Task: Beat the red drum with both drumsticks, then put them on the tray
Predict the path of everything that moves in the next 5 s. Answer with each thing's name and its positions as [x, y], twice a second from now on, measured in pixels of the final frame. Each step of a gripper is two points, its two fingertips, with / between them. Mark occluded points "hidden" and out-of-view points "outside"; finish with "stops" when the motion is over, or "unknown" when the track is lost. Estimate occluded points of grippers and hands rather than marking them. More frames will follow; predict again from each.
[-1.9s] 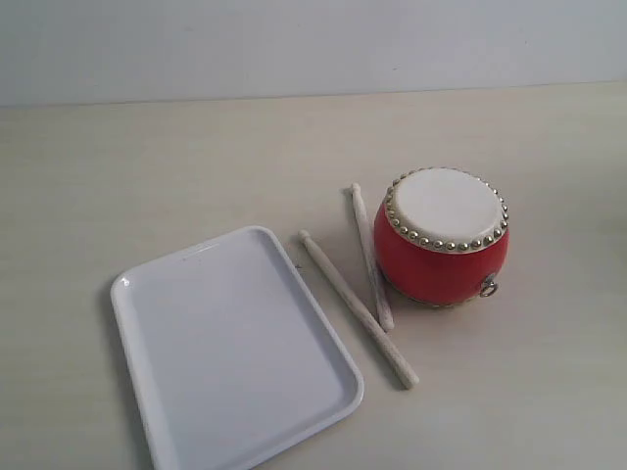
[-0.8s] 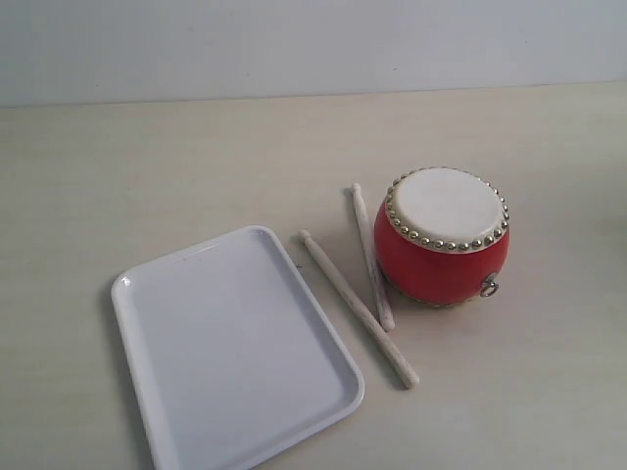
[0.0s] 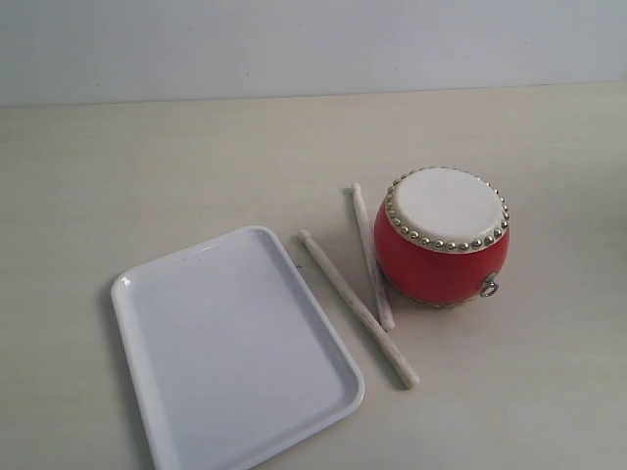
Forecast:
robot's left gripper: outside outside outside outside [166, 180]/[166, 180] [290, 198]/[291, 198] [348, 210]/[349, 210] [326, 279]/[327, 279] [390, 304]/[391, 303] [390, 333]/[433, 303] [387, 352]/[428, 322]

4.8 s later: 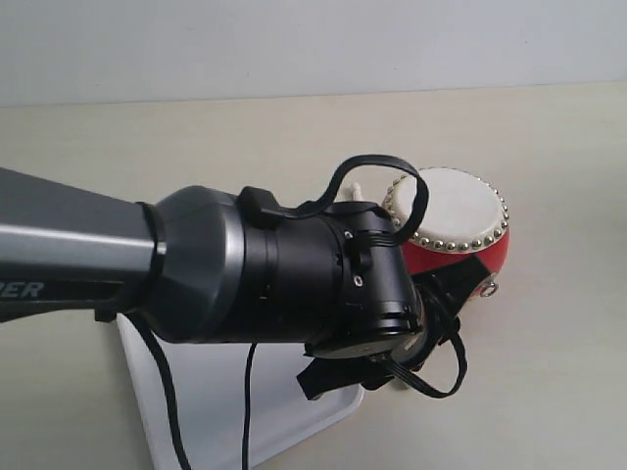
wooden drumstick: [359, 309] [359, 309] [359, 309] [359, 309] [359, 309] hidden hidden hidden hidden [355, 284] [312, 176]
robot's left gripper: [391, 358]/[433, 329] [388, 348]/[430, 319] [395, 366]/[435, 336] [394, 371]/[434, 342] [387, 380]/[427, 351] [390, 375]/[419, 354] [389, 375]/[417, 354] [389, 373]/[416, 353] [391, 370]/[407, 359] [382, 349]/[400, 338] [311, 252]/[334, 248]

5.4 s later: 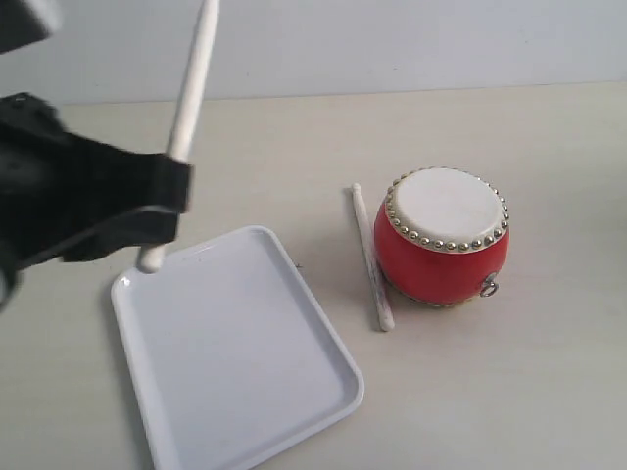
wooden drumstick: [183, 125] [59, 193] [97, 271] [87, 286] [90, 259] [95, 231] [99, 204] [103, 182] stops
robot's left gripper: [149, 227]/[173, 225] outside/[1, 353] [11, 386]/[25, 403] [0, 429]/[15, 445] [23, 382]/[38, 396] [41, 338]/[56, 350] [50, 306]/[65, 316] [63, 308]/[79, 319] stops
robot's right gripper: outside outside outside outside outside [527, 190]/[527, 190] [461, 261]/[461, 260] [345, 326]/[353, 324] [360, 325]/[394, 311] [361, 324]/[394, 312] [365, 310]/[398, 301]

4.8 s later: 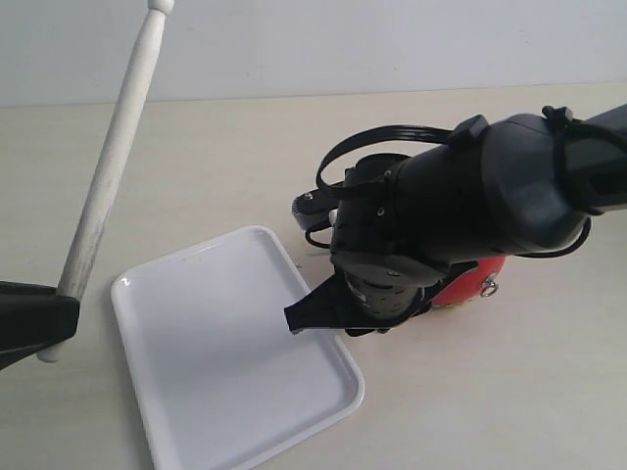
wooden drumstick: [103, 182] [103, 182] [103, 182] [103, 182] [103, 182] [104, 182] [105, 182] [164, 180] [260, 177] [293, 198] [300, 235]
wooden drumstick: hidden hidden hidden hidden hidden hidden hidden hidden hidden [622, 83] [604, 185]
robot's left gripper: [62, 307]/[78, 318] [62, 307]/[78, 318] [62, 307]/[78, 318] [62, 307]/[78, 318] [62, 307]/[78, 318] [62, 307]/[78, 318] [62, 307]/[78, 318] [95, 316]/[111, 327] [208, 286]/[226, 295] [227, 278]/[244, 288] [219, 316]/[237, 329]
robot's right gripper: [359, 316]/[393, 305] [369, 320]/[401, 310] [368, 315]/[400, 305] [367, 313]/[399, 303] [369, 319]/[401, 309] [368, 319]/[399, 308] [378, 318]/[393, 313] [392, 195]/[413, 191] outside outside outside

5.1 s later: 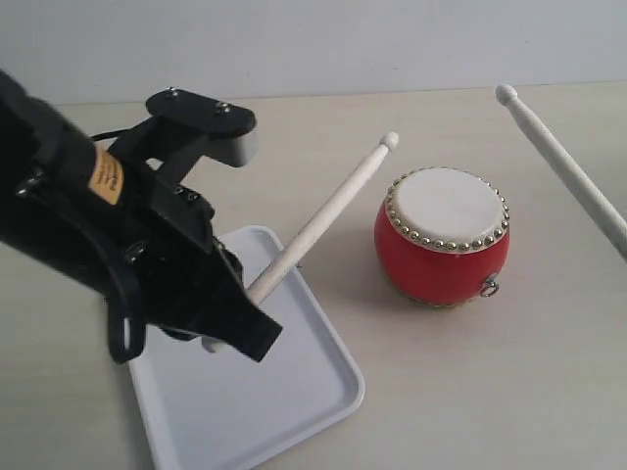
wooden drumstick: [301, 243] [347, 224] [318, 235] [328, 226] [341, 284] [302, 152] [288, 178] [305, 313] [317, 305] [329, 298] [326, 141]
wooden drumstick: [600, 211] [591, 313] [534, 298] [544, 316] [583, 199] [563, 252] [548, 258] [586, 172] [589, 159] [591, 147] [577, 236]
robot's left gripper: [229, 312]/[247, 325] [277, 291]/[297, 304] [253, 301]/[272, 314] [263, 291]/[282, 304] [274, 335]/[289, 350] [229, 233]/[247, 247] [225, 259]/[242, 274] [240, 351]/[252, 367] [220, 275]/[234, 293] [259, 338]/[269, 354] [231, 197]/[244, 213]
robot's right gripper: outside outside [581, 388]/[603, 380] [587, 409]/[610, 401] [620, 296]/outside [613, 347]/outside [589, 340]/[613, 331] outside [594, 397]/[617, 387] [616, 281]/outside [624, 395]/outside

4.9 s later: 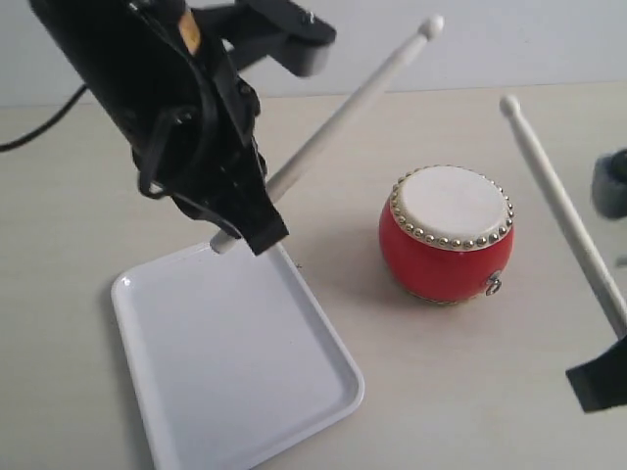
wooden drumstick: [326, 136] [327, 172] [343, 178] [376, 148] [259, 123] [277, 179] [348, 238] [202, 262] [114, 232] [114, 237] [125, 249]
wooden drumstick: [580, 240] [561, 214] [561, 205] [582, 214] [514, 295] [594, 236] hidden [450, 237] [343, 220] [301, 259] [272, 308]
robot's left gripper: [236, 211]/[249, 228] [215, 255]/[228, 272] [280, 309]/[291, 324] [301, 242]/[313, 256] [170, 197]/[183, 214] [191, 255]/[202, 271] [287, 314]/[296, 328] [158, 346]/[173, 358] [117, 350]/[133, 358] [131, 361]/[148, 364] [163, 360]/[181, 355]
robot's right gripper: [623, 370]/outside [598, 407]/[619, 395] outside [624, 324]/outside [569, 412]/[588, 401] [623, 374]/outside outside [505, 377]/[526, 370] [371, 339]/[390, 329] [323, 361]/[338, 348] [328, 410]/[341, 398]

